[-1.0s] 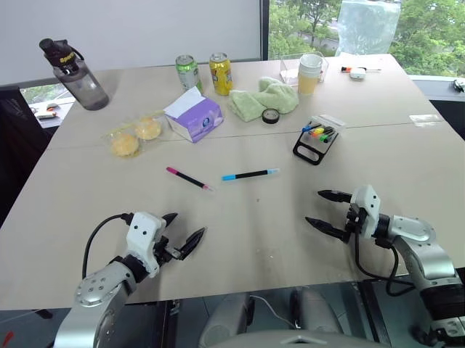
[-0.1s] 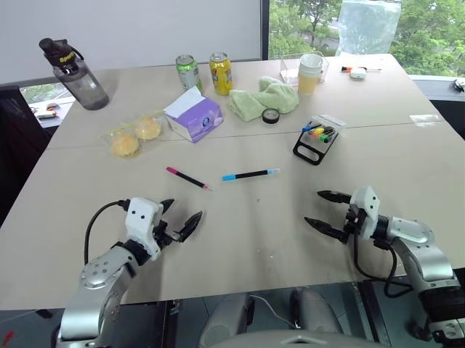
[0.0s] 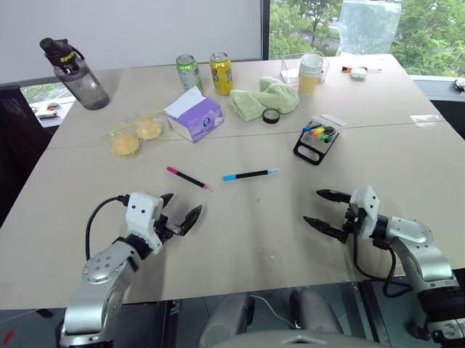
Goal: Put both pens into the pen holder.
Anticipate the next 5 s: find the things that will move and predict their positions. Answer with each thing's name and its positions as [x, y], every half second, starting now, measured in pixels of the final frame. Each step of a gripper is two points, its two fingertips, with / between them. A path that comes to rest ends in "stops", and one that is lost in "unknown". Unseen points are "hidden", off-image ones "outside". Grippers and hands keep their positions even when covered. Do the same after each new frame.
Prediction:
black pen with pink cap: [190, 179] [190, 179] [190, 179] [187, 192] hidden [225, 172] [257, 156] [265, 154] [289, 135] [304, 121] [308, 126]
left gripper: [174, 194]/[202, 204] [157, 153]/[187, 153] [155, 166]/[185, 166] [171, 181]/[180, 178] [172, 173]/[177, 175] [225, 148]/[230, 150] [262, 125]/[267, 125] [262, 129]/[272, 132] [239, 143]/[260, 157] [237, 147]/[261, 167] [237, 143]/[262, 166]
right gripper: [315, 191]/[303, 217] [304, 173]/[292, 202] [304, 173]/[292, 202] [304, 171]/[291, 200] [303, 171]/[290, 199] [281, 164]/[271, 186] [259, 159]/[253, 175] [263, 156]/[260, 166] [282, 133]/[278, 140] [292, 110]/[288, 122] [297, 109]/[288, 129]

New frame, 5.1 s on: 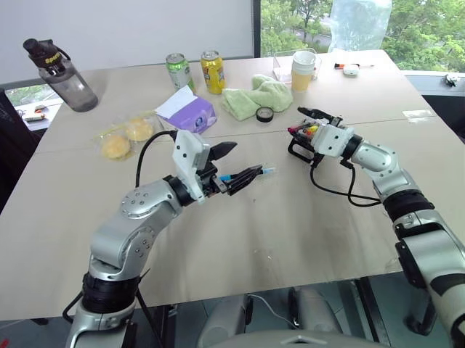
black pen with blue cap: [251, 174] [251, 174] [251, 174] [250, 174] [249, 174] [262, 163] [274, 159] [284, 152] [303, 132] [314, 121] [311, 124]
left gripper: [237, 143]/[262, 166] [234, 146]/[258, 170] [228, 157]/[246, 178] [238, 170]/[246, 185] [239, 177]/[244, 185] [250, 170]/[253, 173] [263, 169]/[266, 173] [268, 167]/[273, 176] [259, 163]/[268, 178] [253, 161]/[265, 179] [253, 158]/[265, 176]
right gripper: [297, 109]/[288, 130] [309, 108]/[291, 138] [309, 144]/[294, 172] [309, 164]/[295, 193] [305, 168]/[291, 194] [296, 168]/[282, 191] [284, 156]/[280, 170] [279, 145]/[281, 152] [295, 121]/[292, 129] [304, 108]/[299, 116] [305, 105]/[296, 121]

